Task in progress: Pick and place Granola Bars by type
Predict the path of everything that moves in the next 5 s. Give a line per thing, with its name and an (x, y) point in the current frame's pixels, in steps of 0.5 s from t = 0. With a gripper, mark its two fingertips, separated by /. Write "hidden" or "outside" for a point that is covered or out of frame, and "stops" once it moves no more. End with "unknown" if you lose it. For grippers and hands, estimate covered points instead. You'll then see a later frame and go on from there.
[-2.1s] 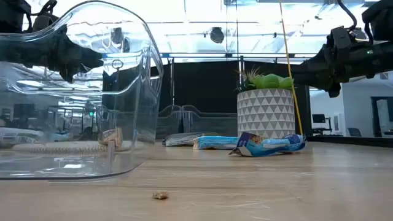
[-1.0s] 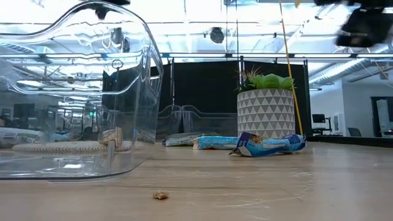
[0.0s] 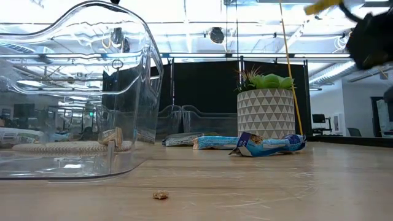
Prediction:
light blue granola bar: hidden (332, 40) (285, 60) (245, 95) (236, 120) (234, 128) (232, 136) stops
light blue granola bar: (112, 138) (112, 138) (112, 138) (112, 138) (112, 138) (112, 138) (112, 138) (116, 139) (120, 140) (124, 141) (130, 136)
white woven mat: (74, 147) (74, 147) (74, 147) (74, 147) (74, 147) (74, 147) (74, 147) (74, 147) (75, 147) (75, 147) (86, 146)
robot's left gripper: outside outside outside outside (120, 59)/(129, 51) (99, 105)/(115, 101) (107, 131)/(125, 126) (103, 144)/(122, 141) (115, 135)/(132, 131) (124, 135)/(140, 130) (129, 145)/(141, 142)
robot's right gripper: outside outside (246, 63)/(246, 63) (232, 103)/(232, 103) (230, 103)/(236, 105) (226, 64)/(232, 67) (226, 61)/(231, 64) stops

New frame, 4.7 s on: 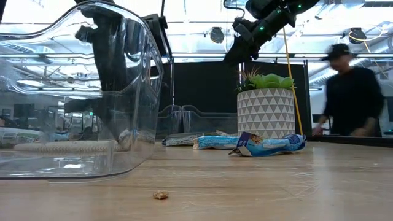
light blue granola bar: (126, 139) (132, 134) (154, 76) (170, 35) (179, 26) (187, 24) (193, 20) (198, 35) (201, 75) (202, 109) (203, 131)
white woven mat: (76, 147) (93, 146) stops
robot's left gripper: (127, 144)/(142, 140) (141, 134)/(145, 132) (173, 47)/(175, 44) (176, 24)/(177, 22) (182, 13)/(183, 11) (188, 11)/(189, 9) (190, 7)/(191, 3) (169, 49)/(179, 35) (176, 44)/(182, 30) (180, 37)/(184, 21) (179, 38)/(182, 26)
robot's right gripper: (226, 60)/(229, 63) (226, 60)/(229, 63) (224, 51)/(226, 58) (200, 5)/(202, 19) (190, 14)/(194, 26) (184, 17)/(187, 27) (184, 26)/(184, 27) (200, 41)/(200, 42) (202, 91)/(202, 91) (203, 110)/(206, 111) (203, 92)/(207, 97)

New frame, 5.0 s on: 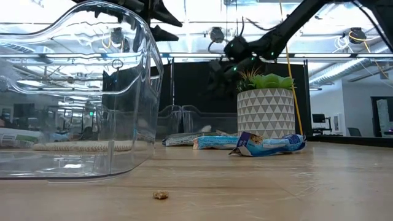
light blue granola bar: (218, 142) (218, 142) (218, 142) (218, 142) (218, 142) (216, 116) (209, 49) (209, 13) (209, 5) (213, 4) (215, 43)
robot's left gripper: (179, 38)/(182, 26) (187, 46)/(185, 41) (200, 92)/(196, 91) (209, 119)/(205, 121) (222, 139)/(221, 143) (217, 140)/(217, 140) (210, 36)/(211, 36) (212, 13)/(212, 13) outside (213, 0)/outside (177, 12)/(184, 1)
robot's right gripper: (203, 92)/(207, 97) (226, 24)/(228, 33) outside outside outside outside outside outside outside/(219, 3) outside (220, 29)/(220, 29)

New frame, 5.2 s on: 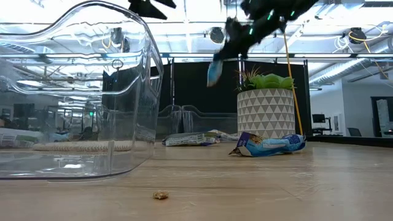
light blue granola bar: (216, 69) (218, 117) (221, 127) (221, 130) stops
white and green granola bar: (16, 138) (16, 138) (16, 138) (16, 138) (16, 138) (16, 138) (17, 138) (18, 139) (22, 139) (54, 113) (162, 40)
clear plastic bin: (77, 95) (77, 95) (77, 95) (77, 95) (77, 95) (74, 96) (65, 101) (61, 103) stops
robot's left gripper: (168, 19)/(176, 8) (155, 23)/(159, 10) (77, 56)/(80, 46) (49, 60)/(45, 50) (7, 94)/outside (17, 112)/outside (10, 123)/outside (7, 139)/outside outside (68, 116)/(68, 116) (183, 23)/(183, 23)
robot's right gripper: (216, 61)/(216, 61) (217, 108)/(217, 108) (220, 95)/(222, 95) (217, 57)/(220, 60) (236, 1)/(236, 11) outside/(240, 7) outside/(241, 7) outside/(240, 2) outside outside outside/(238, 0)

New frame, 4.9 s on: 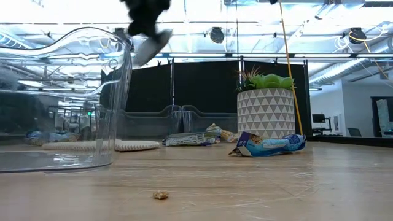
white and green granola bar: (152, 48) (202, 6) (219, 5) (224, 21) (224, 45) (223, 75) (227, 103) (224, 123) (223, 126) stops
robot's left gripper: (166, 45)/(166, 44) outside outside outside (204, 33)/(212, 24) (172, 65)/(183, 55) (150, 79)/(159, 71) (88, 99)/(107, 98) (57, 113)/(81, 114) (35, 131)/(61, 134) (41, 148)/(64, 148)
robot's right gripper: outside (221, 1)/(225, 11) (215, 2)/(219, 13) (217, 4)/(217, 5) (221, 23)/(221, 24) (223, 85)/(223, 86) (232, 115)/(232, 115) (234, 113)/(235, 114) (231, 85)/(233, 87) (238, 31)/(239, 35) (238, 11)/(239, 17)

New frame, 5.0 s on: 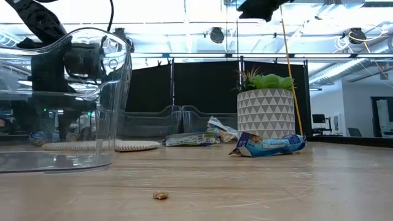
blue and purple granola bar: (54, 138) (84, 119) (111, 86) (115, 104) (116, 125) (116, 135) stops
blue and purple granola bar: (268, 145) (268, 145) (268, 145) (268, 145) (268, 145) (268, 145) (268, 145) (269, 140) (202, 14) (199, 3) (198, 1)
robot's left gripper: (41, 148)/(64, 148) (84, 126)/(87, 126) (127, 83)/(128, 82) (132, 110)/(132, 110) (120, 125)/(122, 126) (123, 122)/(129, 122) (134, 89)/(142, 85) (132, 68)/(141, 62) (152, 47)/(158, 37) (179, 8)/outside (183, 17)/(182, 5)
robot's right gripper: (238, 11)/(239, 17) outside/(238, 1) outside outside (242, 10)/(234, 19) (273, 86)/(258, 91) (291, 133)/(276, 132) (286, 133)/(283, 134) (222, 28)/(222, 29) (201, 1)/(201, 1) (198, 3)/(198, 3)

